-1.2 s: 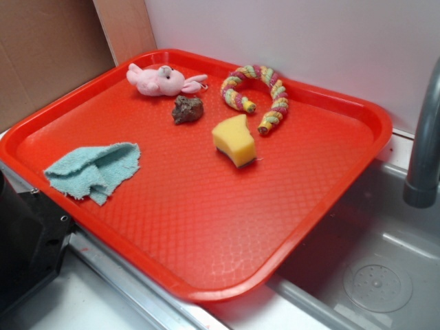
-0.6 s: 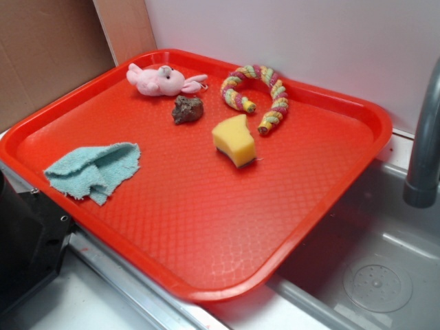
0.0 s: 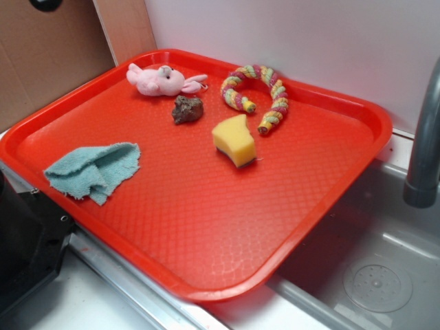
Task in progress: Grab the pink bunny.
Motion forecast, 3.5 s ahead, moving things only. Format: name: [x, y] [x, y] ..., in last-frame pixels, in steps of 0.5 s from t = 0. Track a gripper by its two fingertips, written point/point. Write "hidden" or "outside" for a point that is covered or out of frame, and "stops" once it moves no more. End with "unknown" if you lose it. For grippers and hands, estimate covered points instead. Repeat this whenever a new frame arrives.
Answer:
pink plush bunny: [164, 81] [164, 81] [164, 81] [162, 75] [162, 67] [154, 54] [137, 34] [124, 18]
robot's right gripper: outside/[58, 4] [100, 18]/[100, 35] [128, 37]/[122, 60] [140, 78]/[128, 102] [150, 87]/[141, 107] [151, 89]/[148, 98] [131, 67]/[133, 74] [101, 37]/[110, 41]

